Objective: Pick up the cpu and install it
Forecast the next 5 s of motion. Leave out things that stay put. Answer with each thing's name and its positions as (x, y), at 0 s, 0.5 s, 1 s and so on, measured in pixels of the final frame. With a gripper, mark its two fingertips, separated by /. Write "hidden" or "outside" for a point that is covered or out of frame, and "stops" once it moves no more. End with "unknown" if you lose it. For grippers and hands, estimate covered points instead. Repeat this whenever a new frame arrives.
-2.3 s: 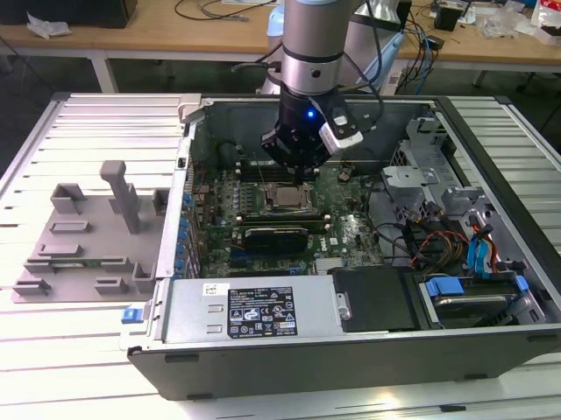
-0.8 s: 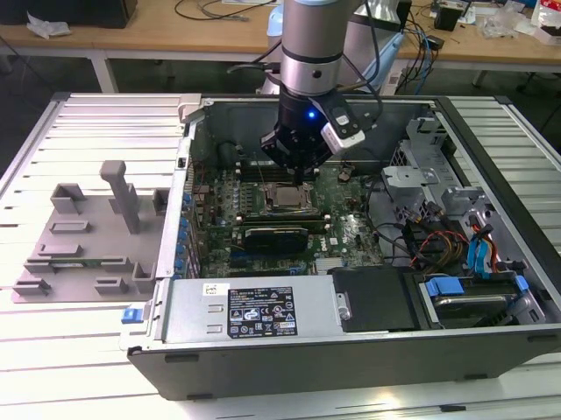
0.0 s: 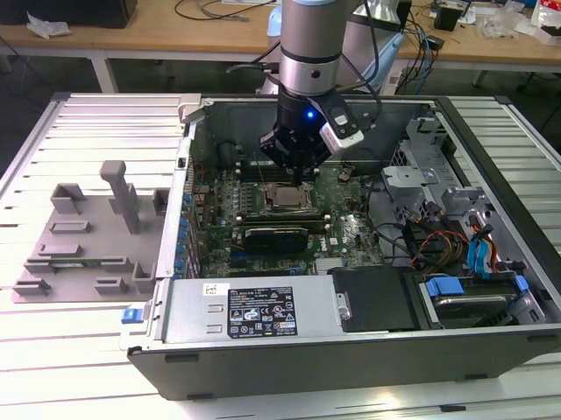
gripper: (297, 184)/(296, 184) (294, 185)/(294, 185) (288, 187)/(287, 187) (287, 187)/(287, 187) (283, 189)/(283, 189) (277, 192)/(277, 192) (275, 195)/(275, 195) (273, 197)/(273, 197) stops

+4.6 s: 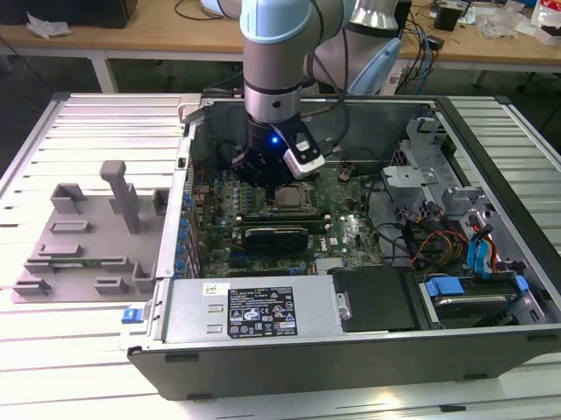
gripper: (271, 201)/(270, 201) (271, 201)/(270, 201) (271, 201)/(270, 201) (271, 201)/(270, 201) (271, 201)/(270, 201) (271, 199)/(270, 199) (271, 196)/(271, 196) (271, 193)/(271, 193) (271, 191)/(271, 191) (272, 191)/(272, 191) (282, 191)/(281, 191)

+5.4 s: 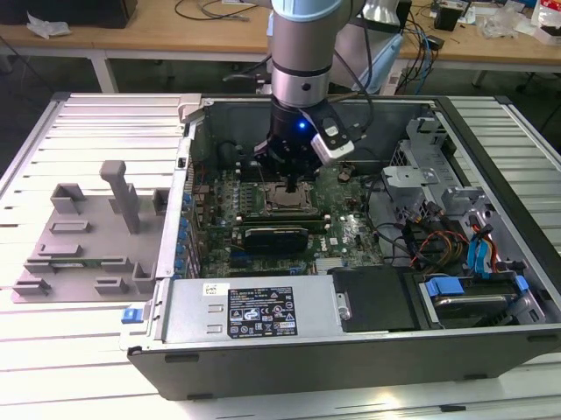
gripper: (291, 191)/(291, 191) (292, 192)/(292, 192) (291, 193)/(290, 193) (291, 189)/(291, 189) (291, 189)/(291, 189) (291, 189)/(291, 189) (291, 188)/(291, 188) (291, 186)/(291, 186) (292, 179)/(292, 179) (292, 175)/(292, 175) (293, 171)/(293, 171)

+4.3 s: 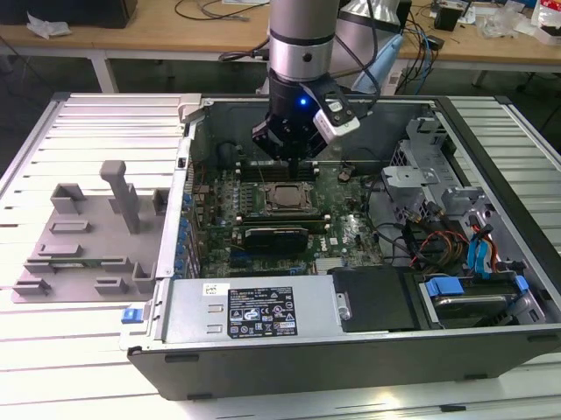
gripper: (292, 176)/(292, 176) (293, 173)/(292, 173) (293, 169)/(293, 169) (293, 169)/(293, 169) (290, 168)/(289, 168) (278, 168)/(278, 168) (267, 168)/(267, 168) (259, 168)/(259, 168) (259, 168)/(258, 168) (256, 169)/(256, 169) (253, 169)/(253, 169)

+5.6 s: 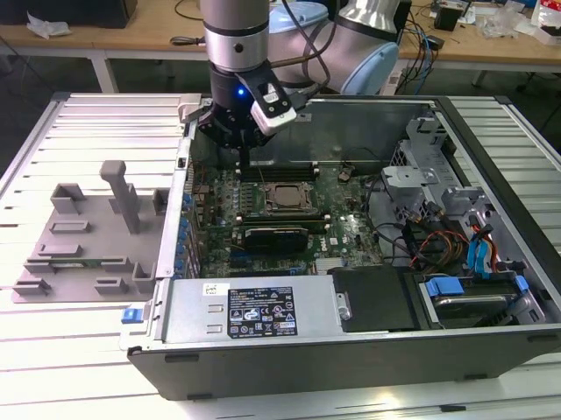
metal CPU socket lever: (259, 170) (259, 170) (259, 170) (259, 170) (259, 170) (259, 170) (278, 174) (281, 175) stops
gripper: (246, 165)/(245, 165) (245, 164)/(245, 164) (245, 166)/(245, 166) (245, 162)/(245, 162) (246, 160)/(245, 160) (251, 161)/(250, 161) (265, 162)/(265, 162) (273, 163)/(273, 163) (273, 168)/(273, 168) (277, 172)/(276, 172) (283, 172)/(283, 172)

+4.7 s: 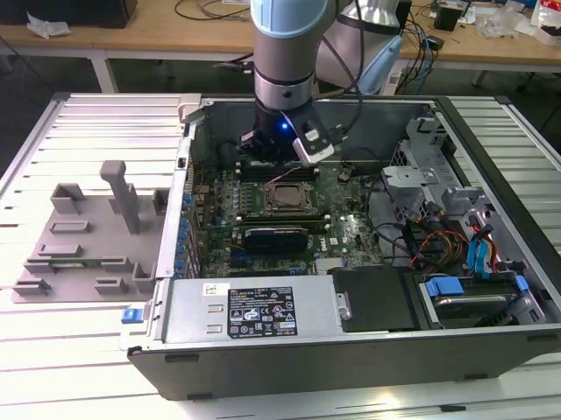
gripper: (279, 174)/(279, 174) (286, 173)/(285, 173) (289, 175)/(289, 175) (289, 175)/(289, 175) (290, 176)/(290, 176) (291, 179)/(290, 179) (291, 181)/(290, 181) (291, 182)/(290, 182) (291, 181)/(291, 181) stops

